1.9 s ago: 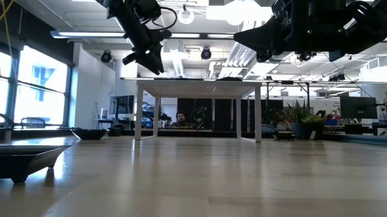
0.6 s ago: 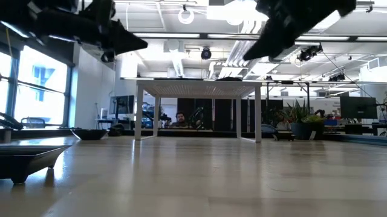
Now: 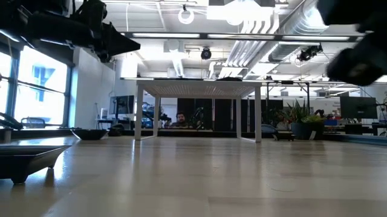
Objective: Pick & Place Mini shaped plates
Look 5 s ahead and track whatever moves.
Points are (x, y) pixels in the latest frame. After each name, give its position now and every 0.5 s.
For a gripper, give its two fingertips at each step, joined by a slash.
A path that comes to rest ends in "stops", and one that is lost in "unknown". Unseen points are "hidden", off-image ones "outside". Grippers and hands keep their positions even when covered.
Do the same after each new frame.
black rectangular footed dish: hidden hidden hidden hidden hidden hidden hidden hidden hidden (219, 123) (209, 138)
robot's left gripper: (141, 45)/(141, 45) (141, 45)/(141, 45) (140, 50)/(140, 49) (141, 45)/(141, 45) (141, 46)/(141, 46) (141, 44)/(141, 44) (141, 44)/(141, 44) (141, 45)/(141, 45) (140, 49)/(140, 49) (139, 53)/(139, 53) (139, 55)/(139, 54)
robot's right gripper: outside outside outside (326, 75)/(326, 76) outside outside outside outside (358, 92)/(358, 92) (228, 123)/(229, 124) (221, 133)/(224, 135)

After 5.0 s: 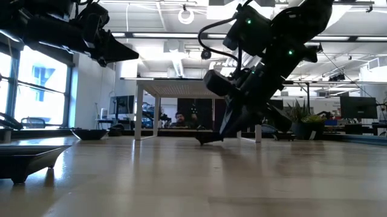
black rectangular footed dish: (209, 138) (209, 139) (209, 140) (209, 140) (209, 140) (208, 140) (203, 107) (195, 52) (197, 61) (197, 73) (196, 80)
robot's right gripper: (221, 133)/(224, 135) (214, 121)/(218, 124) (210, 121)/(211, 119) (209, 139)/(208, 135) (208, 138)/(208, 136) (208, 143)/(207, 140) (205, 126)/(205, 126) (193, 43)/(193, 43) (196, 59)/(196, 59) (198, 69)/(198, 69) (197, 75)/(197, 75)

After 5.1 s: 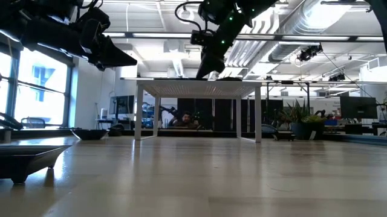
robot's left gripper: (137, 61)/(137, 61) (137, 62)/(137, 62) (136, 66)/(136, 66) (134, 67)/(134, 67) (132, 68)/(132, 68) (125, 74)/(125, 74) (109, 69)/(109, 69) (101, 71)/(100, 71) (97, 78)/(93, 74) (76, 96)/(67, 91) outside
robot's right gripper: (198, 77)/(198, 76) (194, 69)/(195, 67) (186, 54)/(186, 54) (201, 37)/(201, 37) (215, 46)/(215, 46) (223, 46)/(223, 46) (228, 38)/(227, 38) (229, 33)/(229, 33) (227, 31)/(226, 32) (227, 36)/(227, 36) (229, 34)/(229, 34)

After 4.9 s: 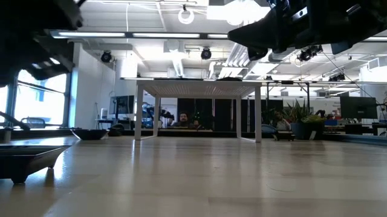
glossy black round bowl: hidden hidden hidden hidden hidden hidden hidden hidden (138, 101) (185, 116) (187, 126)
robot's left gripper: outside outside outside outside outside outside outside outside (149, 101)/(149, 101) (172, 118)/(172, 118) (169, 129)/(169, 129)

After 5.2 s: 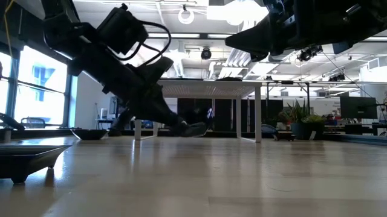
glossy black round bowl: (190, 122) (189, 129) (187, 139) (187, 139) (187, 139) (187, 139) (187, 139) (189, 138) (199, 131) (198, 117) (199, 93)
robot's left gripper: (175, 124)/(175, 124) (174, 128)/(174, 128) (166, 137)/(170, 134) (164, 103)/(165, 101) (140, 69)/(140, 69) (127, 81)/(127, 81) (127, 84)/(127, 84) stops
robot's right gripper: (226, 40)/(226, 40) (226, 41)/(226, 42) (226, 46)/(226, 46) (225, 49)/(225, 49) (223, 54)/(223, 54) (220, 80)/(220, 80) (216, 135)/(210, 131) (208, 137)/(204, 133) (207, 145)/(204, 142) (203, 136)/(203, 136) (207, 88)/(207, 88)

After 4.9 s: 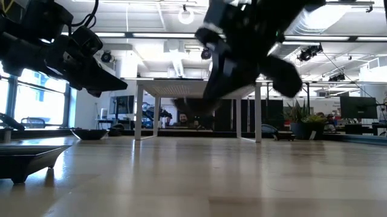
glossy black round bowl: (197, 106) (223, 51) (236, 48) (230, 68) (227, 77) (227, 77) stops
robot's left gripper: (126, 85)/(126, 85) (126, 86)/(126, 86) (126, 85)/(126, 85) (126, 85)/(126, 85) (125, 85)/(125, 85) (125, 85)/(125, 85) (125, 89)/(125, 89) (124, 88)/(124, 88) (107, 69)/(107, 69) (105, 90)/(105, 90) (104, 115)/(108, 114)
robot's right gripper: (205, 102)/(205, 102) (234, 47)/(233, 46) (248, 46)/(248, 45) (237, 68)/(237, 68) (237, 76)/(236, 75) (232, 69)/(230, 66) (235, 66)/(235, 66) (225, 58)/(225, 58) (235, 49)/(235, 49) (235, 43)/(235, 43) (235, 41)/(235, 41)

